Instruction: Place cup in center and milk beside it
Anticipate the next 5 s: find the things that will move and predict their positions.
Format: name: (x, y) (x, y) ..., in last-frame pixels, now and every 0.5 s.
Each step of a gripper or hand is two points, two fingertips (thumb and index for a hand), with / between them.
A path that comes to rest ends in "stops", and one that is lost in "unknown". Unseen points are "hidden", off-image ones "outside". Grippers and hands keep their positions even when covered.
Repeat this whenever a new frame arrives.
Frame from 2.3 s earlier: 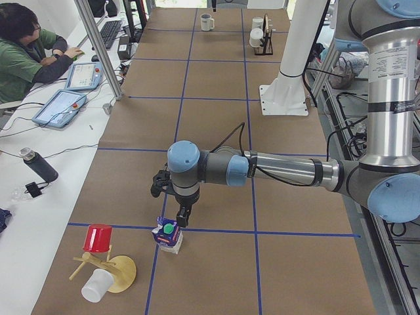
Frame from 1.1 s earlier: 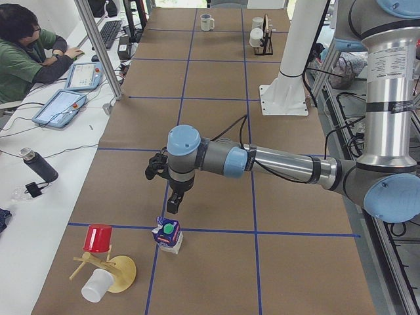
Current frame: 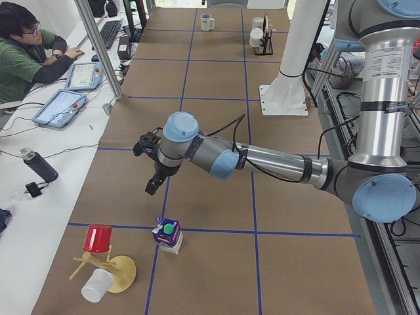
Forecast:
white mug: (207, 22) (207, 22) (207, 22) (207, 22) (204, 21) (200, 21) (198, 37) (195, 53) (194, 68) (201, 77) (208, 86)
robot's left gripper: (152, 193)/(167, 176) (150, 186)/(164, 168) (150, 185)/(164, 167) (150, 186)/(164, 167) (150, 186)/(164, 168) (151, 187)/(165, 168) (151, 187)/(165, 169) (152, 188)/(165, 169) (152, 189)/(165, 170) stops
robot's right gripper: (203, 8)/(202, 1) (205, 15)/(204, 9) (204, 21)/(203, 17) (206, 24)/(205, 21) (205, 22)/(205, 22) (201, 19)/(200, 19) (192, 24)/(192, 24) (187, 45)/(187, 45) (194, 68)/(194, 68) (205, 82)/(205, 81) (210, 89)/(210, 89)

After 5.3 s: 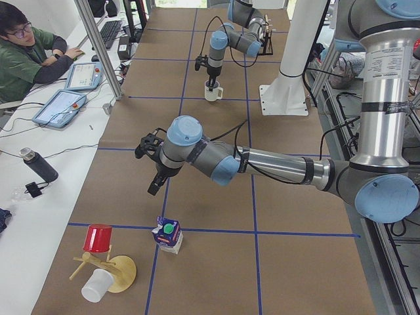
human hand on the left: (52, 57)/(57, 60) (52, 57)/(57, 60) (52, 57)/(57, 60) (51, 55)/(55, 57) (41, 41)/(38, 37) (37, 30)/(32, 24) (41, 32)/(36, 27) (41, 38)/(37, 36) (39, 41)/(34, 40) (35, 41)/(29, 39) (32, 41)/(27, 39)
robot's left gripper: (153, 191)/(166, 173) (153, 191)/(166, 173) (153, 191)/(167, 173) (155, 197)/(168, 178) (159, 203)/(171, 184) (164, 210)/(175, 190) (162, 224)/(174, 202) (154, 240)/(166, 217) (153, 242)/(165, 218) (155, 240)/(166, 217) (157, 238)/(169, 216)
robot's right gripper: (211, 92)/(211, 92) (211, 94)/(212, 93) (207, 91)/(209, 85) (187, 67)/(190, 59) (176, 33)/(175, 25) (191, 14)/(189, 7) (209, 11)/(208, 4) stops

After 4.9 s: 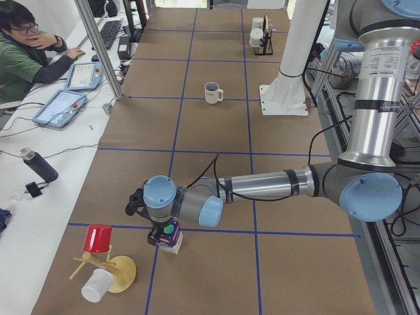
blue and white milk carton: (169, 236) (169, 236) (169, 236) (169, 236) (166, 227) (163, 216) (171, 182) (181, 143) (191, 119) (200, 109) (209, 98)
human hand on the left: (31, 41)/(26, 38) (35, 41)/(30, 40) (38, 41)/(34, 42) (48, 60)/(52, 66) (56, 60)/(61, 66) (63, 55)/(67, 60) stops
human hand on the right: (78, 49)/(85, 53) (78, 49)/(85, 53) (78, 49)/(85, 53) (78, 49)/(85, 53) (72, 50)/(78, 54) (64, 52)/(70, 55) stops
robot's left gripper: (157, 238)/(168, 216) (159, 239)/(170, 217) (159, 239)/(170, 217) (160, 236)/(169, 221) (159, 233)/(165, 221) (156, 212)/(162, 201) (160, 171)/(165, 161) (174, 133)/(177, 125) (191, 107)/(192, 100) (206, 94)/(206, 88) (208, 93)/(208, 87)

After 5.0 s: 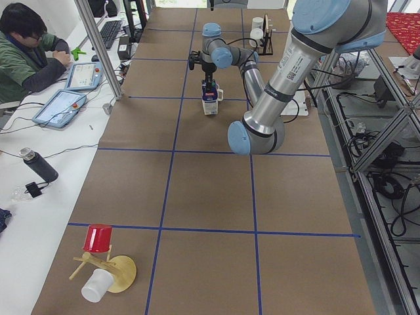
robot's left gripper: (208, 93)/(208, 87) (208, 93)/(208, 83) (204, 87)/(205, 75) (186, 98)/(190, 86) (163, 135)/(173, 121) (164, 194)/(175, 176) (186, 229)/(193, 207) (187, 229)/(193, 206) (186, 226)/(192, 204) (187, 228)/(193, 206) (188, 230)/(194, 207)

